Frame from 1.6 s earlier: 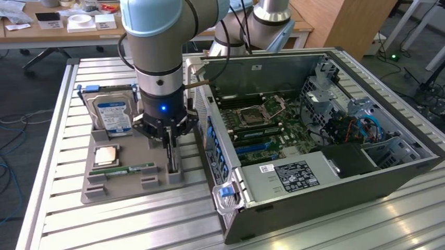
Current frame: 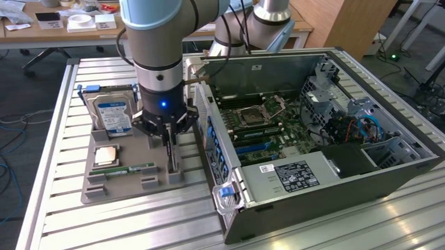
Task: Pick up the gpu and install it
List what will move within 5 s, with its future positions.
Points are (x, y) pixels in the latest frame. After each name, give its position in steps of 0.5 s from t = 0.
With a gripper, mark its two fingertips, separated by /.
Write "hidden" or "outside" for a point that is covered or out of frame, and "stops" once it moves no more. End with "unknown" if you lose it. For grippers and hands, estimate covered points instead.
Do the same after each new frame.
black graphics card: (171, 145) (171, 141) (170, 135) (169, 128) (168, 121) (167, 114) (167, 106) (166, 99) (166, 92) (165, 87) (165, 82)
gripper: (173, 141)/(166, 142) (173, 137)/(166, 138) (173, 132)/(165, 133) (172, 126)/(164, 127) (171, 120)/(163, 120) (171, 113)/(163, 114) (170, 106)/(162, 107) (170, 100)/(161, 101) (170, 96)/(161, 96) (169, 89)/(160, 90) (169, 85)/(159, 85)

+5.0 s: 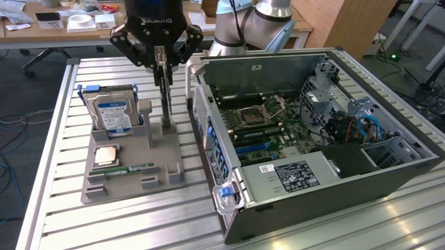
black graphics card: (165, 82) (166, 82) (166, 82) (167, 82) (170, 82) (175, 81) (181, 81) (186, 80) (193, 79) (202, 79) (209, 78)
gripper: (169, 85)/(159, 85) (169, 85)/(159, 85) (170, 84)/(160, 85) (170, 84)/(160, 85) (172, 84)/(162, 85) (176, 84)/(167, 84) (181, 83)/(172, 84) (187, 82)/(178, 83) (194, 82)/(185, 82) (202, 81)/(193, 82) (209, 80)/(201, 81)

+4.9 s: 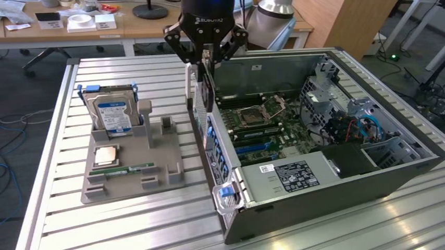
black graphics card: (208, 78) (215, 78) (222, 78) (229, 77) (235, 77) (242, 76) (247, 76) (251, 75) (255, 75) (259, 74) (264, 74)
gripper: (208, 81)/(199, 81) (215, 80)/(206, 81) (222, 79)/(214, 80) (229, 79)/(221, 79) (235, 78)/(227, 79) (241, 77)/(233, 78) (246, 77)/(238, 78) (249, 77)/(242, 77) (253, 76)/(245, 77) (257, 76)/(249, 77) (261, 76)/(253, 76)

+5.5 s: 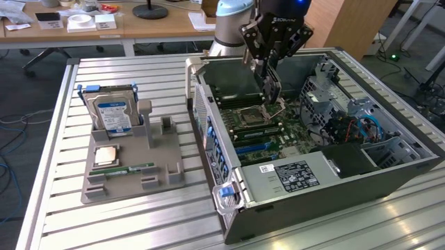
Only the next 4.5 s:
black graphics card: (268, 74) (274, 73) (278, 73) (282, 72) (287, 72) (291, 71) (295, 71) (302, 70) (308, 70) (314, 70)
gripper: (266, 75)/(258, 76) (272, 75)/(264, 75) (276, 74)/(269, 75) (281, 74)/(273, 74) (285, 73)/(278, 74) (290, 73)/(283, 73) (295, 72)/(289, 73) (301, 72)/(295, 72) (308, 71)/(301, 72) (314, 71)/(307, 71)

